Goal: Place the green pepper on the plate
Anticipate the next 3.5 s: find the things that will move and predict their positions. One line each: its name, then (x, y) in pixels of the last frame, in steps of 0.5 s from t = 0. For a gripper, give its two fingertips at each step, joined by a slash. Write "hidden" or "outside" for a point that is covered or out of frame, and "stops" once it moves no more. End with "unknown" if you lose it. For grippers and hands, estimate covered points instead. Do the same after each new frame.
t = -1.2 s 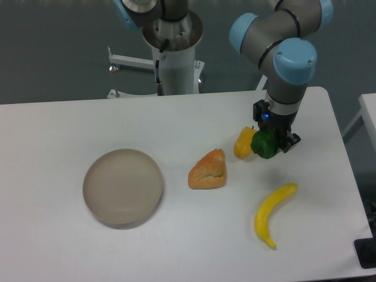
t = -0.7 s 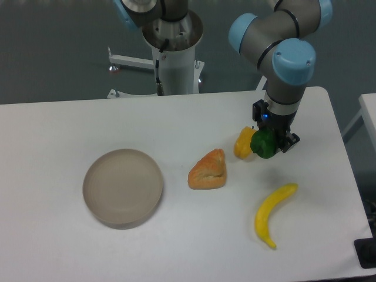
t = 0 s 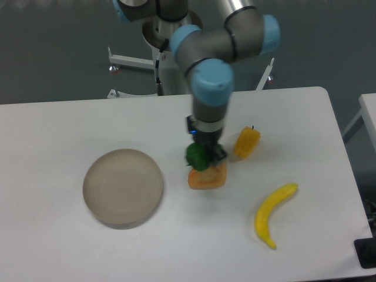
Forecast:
green bell pepper: (199, 156) (142, 173) (117, 185) (112, 188) stops
gripper: (211, 158)/(208, 153) (141, 174)/(138, 170) (118, 187)/(113, 181) (121, 194)/(101, 172) (200, 186)/(173, 168) (262, 167)/(235, 148) (280, 159)/(256, 137) (277, 159)/(255, 137)

